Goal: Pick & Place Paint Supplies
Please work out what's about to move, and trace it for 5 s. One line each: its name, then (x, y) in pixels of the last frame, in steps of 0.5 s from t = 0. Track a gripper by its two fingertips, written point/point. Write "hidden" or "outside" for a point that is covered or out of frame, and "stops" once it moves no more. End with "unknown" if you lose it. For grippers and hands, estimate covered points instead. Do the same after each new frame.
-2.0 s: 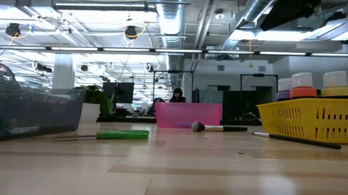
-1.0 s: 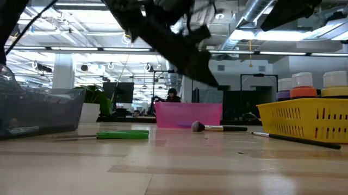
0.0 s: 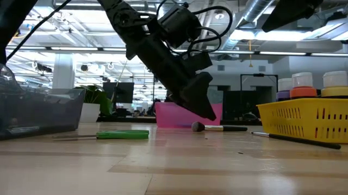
large round brush: (219, 128) (219, 128) (219, 128) (218, 128) (218, 127) (212, 117) (179, 89) (145, 61) (105, 58) (62, 62) (36, 58)
robot's left gripper: (207, 117)/(214, 119) (199, 126)/(206, 128) (199, 126)/(205, 128) (202, 128)/(204, 128) (203, 128)/(203, 128) (205, 118)/(205, 118) (186, 82)/(186, 82) (130, 55)/(130, 55) (79, 48)/(79, 48) (25, 55)/(25, 55) (1, 47)/(1, 47)

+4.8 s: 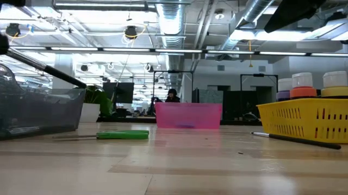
large round brush: (37, 64) (34, 49) (32, 34) (30, 22) (70, 26) (44, 43) (65, 38) (99, 27) (79, 37) (32, 68) (26, 85)
robot's left gripper: outside (9, 37)/(9, 37) outside outside (52, 29)/(52, 29) (22, 52)/(21, 52) (43, 90)/(42, 90) (65, 41)/(65, 41) (66, 33)/(66, 33) outside outside
robot's right gripper: (265, 31)/(266, 32) (265, 29)/(265, 31) (264, 29)/(264, 30) (260, 31)/(261, 32) (260, 31)/(261, 32) (260, 31)/(261, 32) (260, 31)/(261, 32) (260, 30)/(261, 31) (260, 30)/(261, 31) (260, 37)/(261, 38) (260, 37)/(261, 38)

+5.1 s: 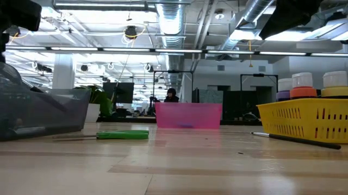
large round brush: (26, 88) (24, 119) (24, 120) stops
robot's left gripper: outside outside outside outside outside outside outside (175, 3)/outside (162, 34)/(151, 22) (145, 92)/(139, 89) (131, 112)/(134, 113)

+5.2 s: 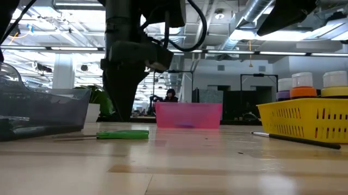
green-handled scissors: (103, 135) (103, 135) (100, 135) (97, 135) (99, 128) (113, 96) (144, 87) (174, 78) (191, 56) (209, 35) (208, 46)
robot's left gripper: (124, 120)/(127, 121) (122, 125)/(126, 127) (113, 136)/(117, 138) (121, 137)/(122, 137) (130, 128)/(131, 128) (140, 100)/(140, 100) (170, 88)/(170, 88) (195, 73)/(195, 73) (208, 30)/(208, 30) (232, 8)/(232, 8) (223, 40)/(223, 40)

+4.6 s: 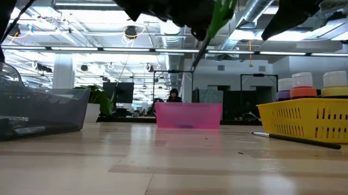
green-handled scissors: (212, 30) (207, 50) (200, 69) (192, 84) (184, 100) (181, 111) (180, 118) (181, 121) (182, 123) stops
robot's left gripper: (232, 14)/(232, 14) (221, 42)/(221, 42) (202, 58)/(202, 58) (188, 78)/(188, 78) (184, 96)/(184, 96) (181, 100)/(181, 100) (177, 107)/(177, 107) (177, 107)/(178, 106) (176, 107)/(179, 106) (180, 104)/(183, 103) (193, 69)/(195, 67)

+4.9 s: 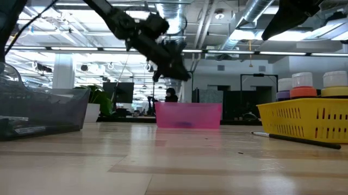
thin black paintbrush: (296, 140) (296, 140) (296, 140) (296, 140) (296, 140) (296, 140) (283, 138) (285, 133) (285, 129) (266, 125) (260, 125)
robot's left gripper: (188, 80)/(191, 78) (213, 42)/(213, 38) (239, 58)/(244, 58) (248, 90)/(255, 88) (255, 103)/(263, 102) (262, 116)/(271, 117) (259, 129)/(268, 132) (257, 133)/(265, 136) (252, 144)/(258, 149) (236, 151)/(239, 156) (230, 155)/(234, 160)

